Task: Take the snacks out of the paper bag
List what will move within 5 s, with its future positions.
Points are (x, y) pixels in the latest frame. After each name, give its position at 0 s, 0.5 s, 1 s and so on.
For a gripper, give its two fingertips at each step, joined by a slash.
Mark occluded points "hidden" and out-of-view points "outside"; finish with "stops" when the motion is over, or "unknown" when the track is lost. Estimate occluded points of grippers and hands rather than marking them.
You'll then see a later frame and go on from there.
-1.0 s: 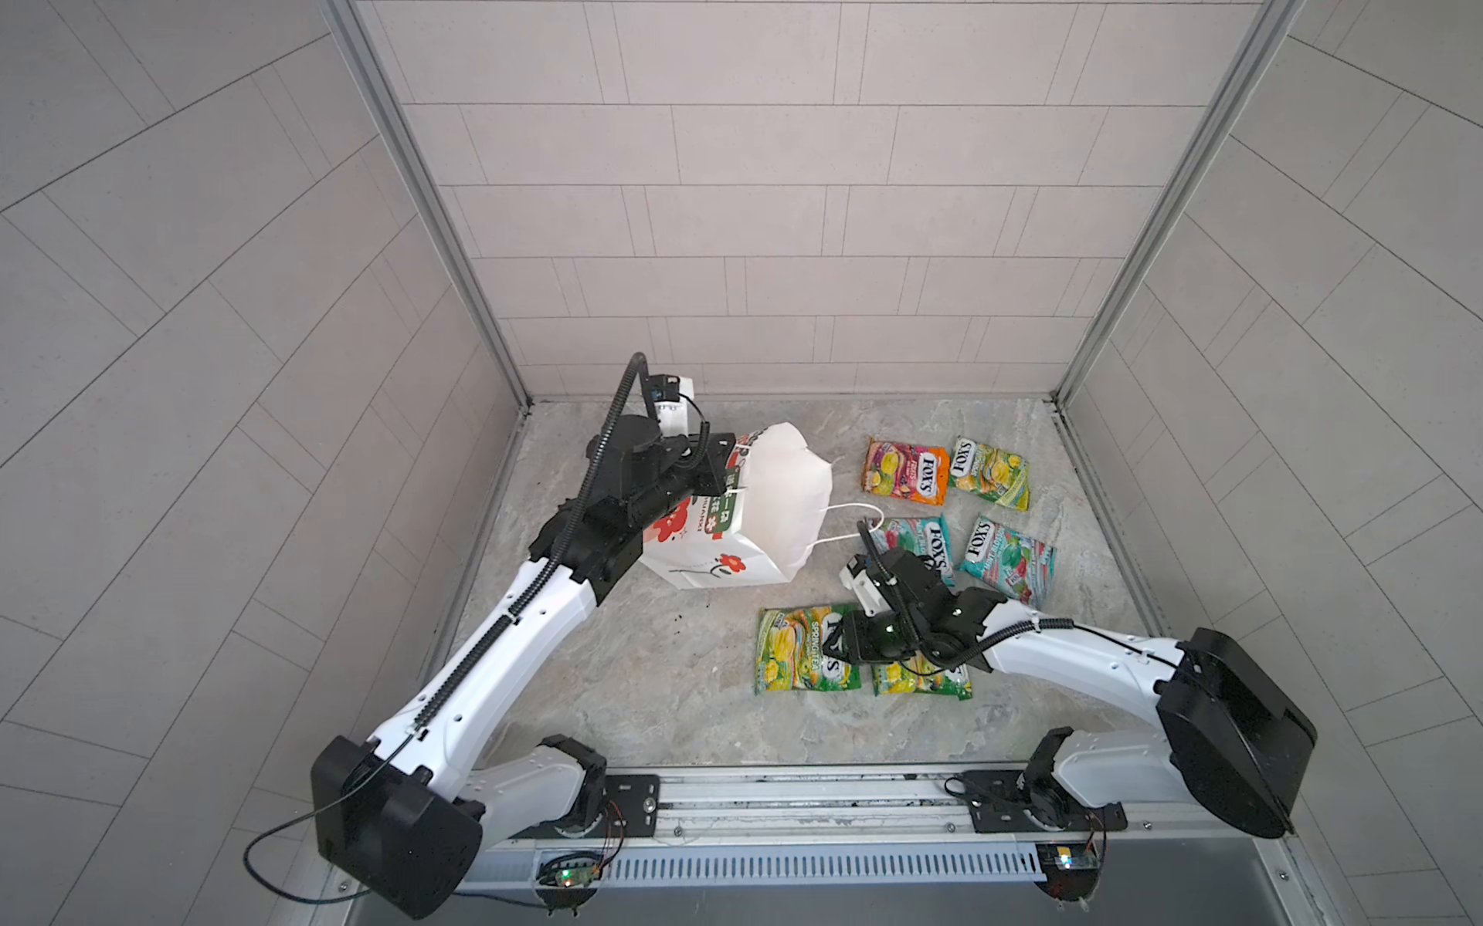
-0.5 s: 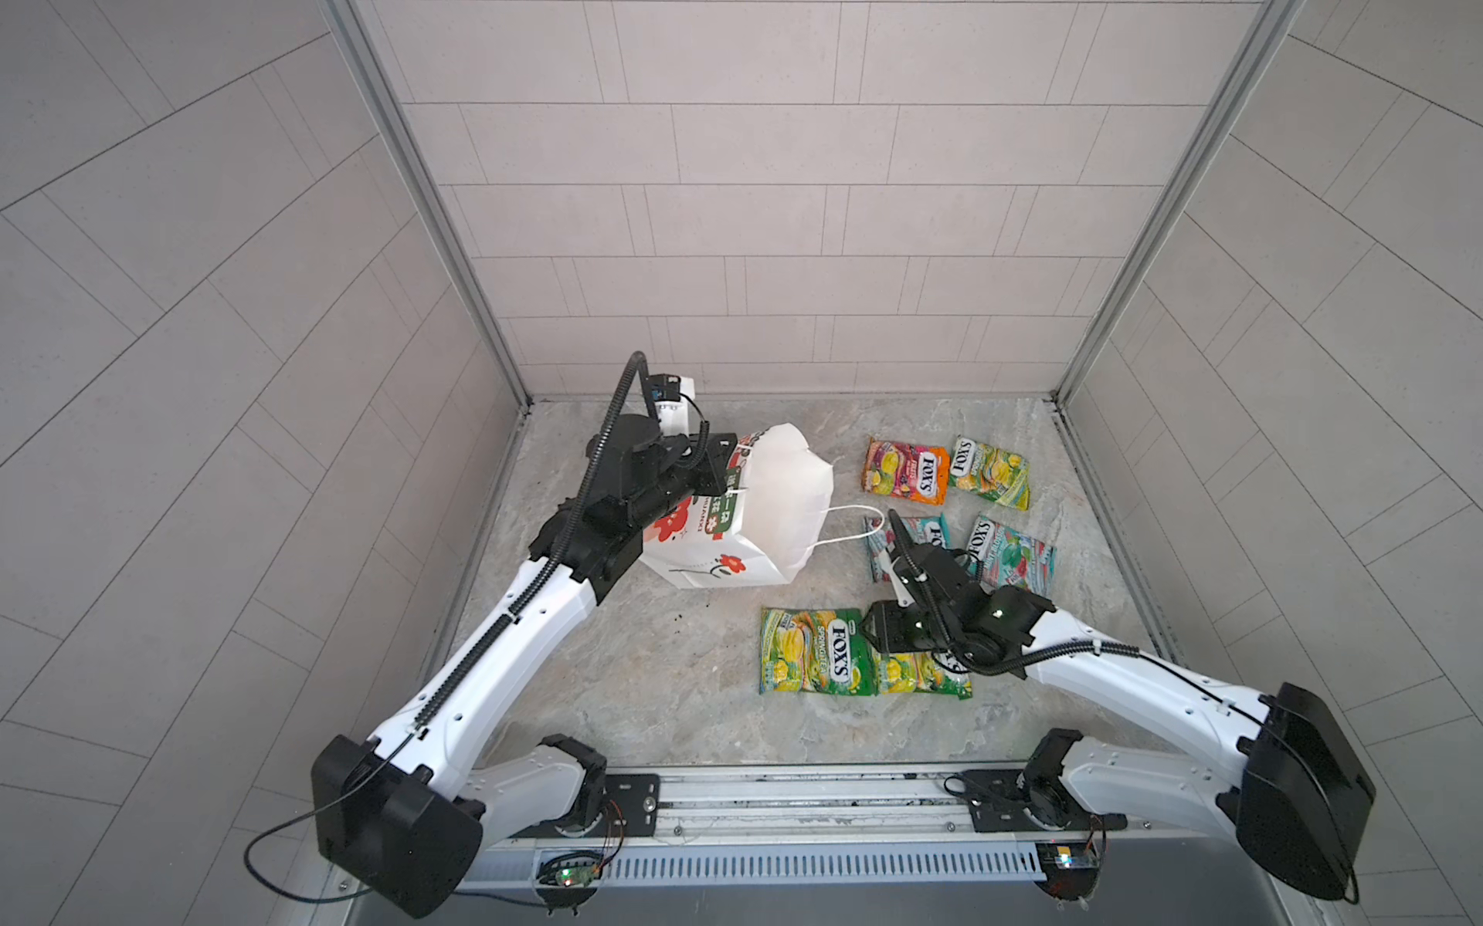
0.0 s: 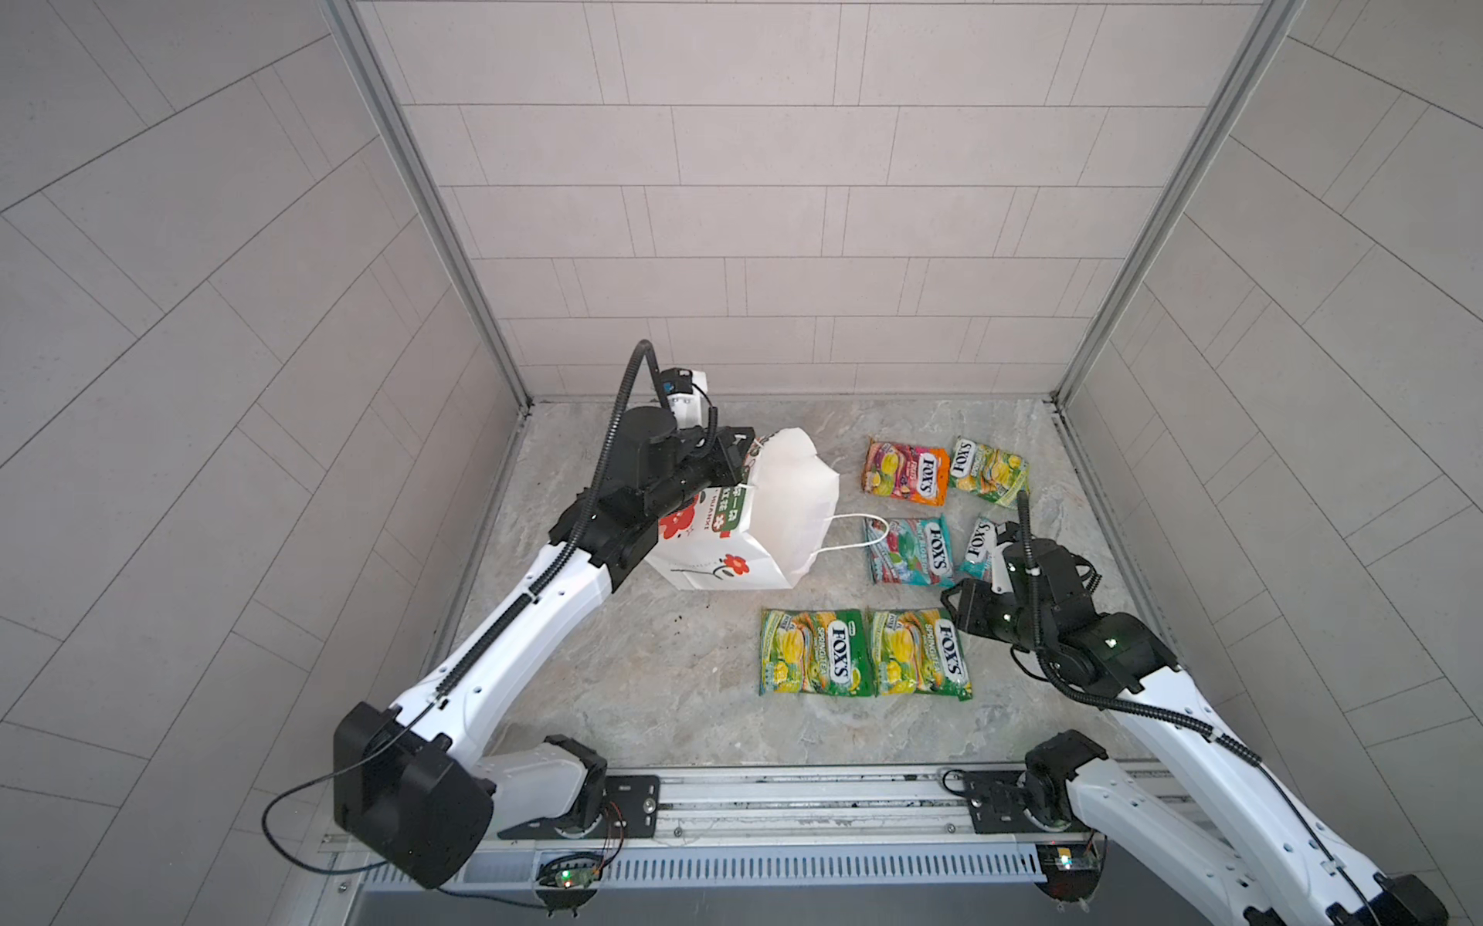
white paper bag with flower print: (748, 514) (810, 506) (847, 497) (831, 482) (801, 476) (785, 476) stops
left gripper: (753, 433)/(748, 449) (817, 413)/(812, 427) (834, 400)/(832, 412) (813, 400)/(811, 410) (753, 413)/(751, 423) (735, 411)/(731, 422) (695, 425)/(690, 459) (652, 478)/(658, 518) (584, 519)/(658, 521) (566, 530)/(662, 518) (568, 530)/(661, 520)
right gripper: (943, 609)/(948, 590) (946, 611)/(950, 593) (948, 611)/(952, 593) (948, 611)/(952, 593) (948, 611)/(952, 593) (951, 609)/(956, 591) (970, 592)/(980, 564) (984, 576)/(1046, 561) (987, 551)/(1068, 557) (982, 542)/(1065, 554) (970, 533)/(1053, 548)

